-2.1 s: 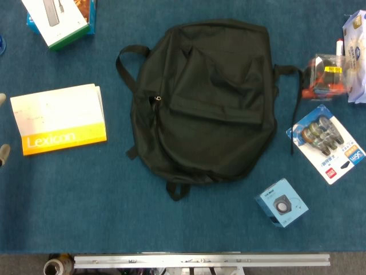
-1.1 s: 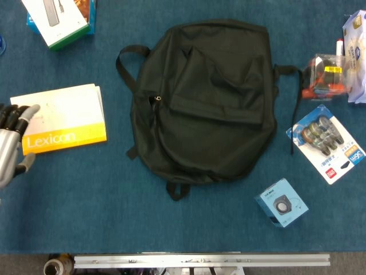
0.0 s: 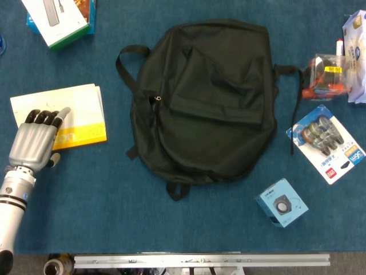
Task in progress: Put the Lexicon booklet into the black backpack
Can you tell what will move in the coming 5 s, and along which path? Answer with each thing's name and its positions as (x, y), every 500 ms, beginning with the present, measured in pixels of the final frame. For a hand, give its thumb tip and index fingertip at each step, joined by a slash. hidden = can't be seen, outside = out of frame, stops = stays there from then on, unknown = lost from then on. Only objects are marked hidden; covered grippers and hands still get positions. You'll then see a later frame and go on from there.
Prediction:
white and yellow Lexicon booklet: (59, 119) (61, 119) (62, 119) (62, 113) (61, 99) (57, 96) (58, 94) (60, 91) (65, 90) (67, 94) (64, 98)
left robot hand: (58, 155)/(68, 109) (58, 154)/(66, 107) (57, 151)/(64, 106) (58, 143)/(65, 107) (58, 123)/(61, 109) (53, 120)/(54, 113) (51, 116)/(53, 111) (50, 113)/(51, 108) (51, 113)/(52, 109) (51, 119)/(52, 115) (47, 123)/(48, 119)
right robot hand: outside outside outside outside outside outside outside outside outside (285, 154)/(269, 114) (218, 180)/(196, 143)

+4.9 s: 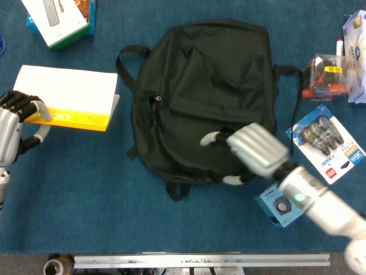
white and yellow Lexicon booklet: (65, 98) (61, 99) (59, 100) (59, 98) (58, 97) (67, 101) (87, 114) (116, 122) (137, 125) (150, 130) (155, 114)
black backpack: (204, 102) (204, 102) (204, 102) (204, 102) (205, 102) (200, 100) (187, 94) (169, 90) (162, 91) stops
left robot hand: (47, 123)/(49, 119) (44, 125)/(45, 120) (42, 125)/(44, 121) (43, 124)/(44, 120) (42, 123)/(43, 119) (47, 125)/(48, 121) (61, 135)/(62, 130) (86, 140)/(88, 135) (110, 141)/(112, 136) (120, 145)/(122, 140) (129, 129)/(131, 124)
right robot hand: (224, 180)/(202, 143) (201, 179)/(177, 144) (200, 174)/(178, 138) (201, 142)/(187, 124) (204, 121)/(195, 115) (198, 90)/(188, 84) (183, 62)/(172, 56) (165, 46)/(153, 40) (151, 46)/(139, 38) (150, 41)/(138, 33) (149, 41)/(136, 32)

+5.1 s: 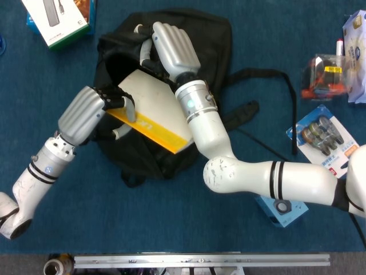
white and yellow Lexicon booklet: (156, 111) (142, 100) (142, 97) (145, 97) (151, 100) (157, 101) (158, 101) (156, 100) (151, 104) stops
black backpack: (161, 91) (154, 89) (152, 89) (152, 89) (152, 89) stops
left robot hand: (130, 125)/(133, 120) (121, 119)/(123, 114) (123, 117)/(124, 113) (127, 116)/(129, 111) (134, 116)/(135, 111) (141, 115)/(143, 110) (139, 116)/(144, 96) (146, 123)/(134, 77) (137, 126)/(126, 74) (123, 129)/(124, 76) (124, 130)/(129, 79)

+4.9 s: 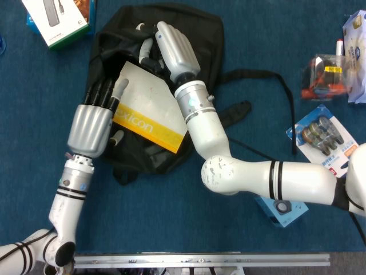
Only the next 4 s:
white and yellow Lexicon booklet: (149, 107) (155, 103) (153, 104) (151, 105) (150, 107) hidden hidden hidden hidden
left robot hand: (122, 132)/(126, 81) (135, 124)/(139, 72) (124, 129)/(126, 75) (92, 133)/(86, 76) (59, 131)/(45, 72) (37, 127)/(19, 67) (23, 133)/(6, 73) (12, 146)/(2, 88) (6, 154)/(0, 97)
right robot hand: (150, 40)/(138, 29) (146, 44)/(134, 34) (149, 41)/(137, 31) (152, 47)/(140, 37) (146, 71)/(137, 43) (173, 79)/(165, 38) (224, 58)/(212, 44) outside outside

